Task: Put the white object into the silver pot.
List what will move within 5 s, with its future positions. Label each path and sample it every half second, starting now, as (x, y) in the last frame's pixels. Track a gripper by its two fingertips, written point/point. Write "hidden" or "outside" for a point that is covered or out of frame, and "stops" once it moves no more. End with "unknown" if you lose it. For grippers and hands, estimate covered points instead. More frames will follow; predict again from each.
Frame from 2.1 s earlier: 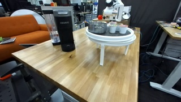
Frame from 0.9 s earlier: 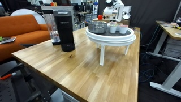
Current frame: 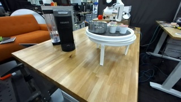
gripper: (115, 3)/(105, 4) (113, 6)/(105, 7) (109, 9)/(102, 9) (112, 12)/(104, 11) (112, 18)/(104, 17) (115, 22)/(107, 21) (120, 23)/(111, 22) (119, 23)/(110, 22) (119, 24)/(110, 22) (117, 26)/(109, 25) (115, 28)/(110, 27)

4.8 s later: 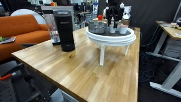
white coffee pod: (113, 29) (112, 28) (114, 25) (116, 20) (115, 14) (107, 13) (99, 13) (94, 16) (94, 19) hidden hidden
gripper: (116, 28)/(109, 26) (115, 28)/(110, 27) (117, 25)/(112, 24) (119, 21)/(114, 20) (120, 12)/(114, 12) (108, 13)/(103, 12) (102, 11)/(97, 10) (95, 16)/(91, 15) (96, 19)/(92, 17) (98, 18)/(92, 17) (102, 16)/(94, 14)

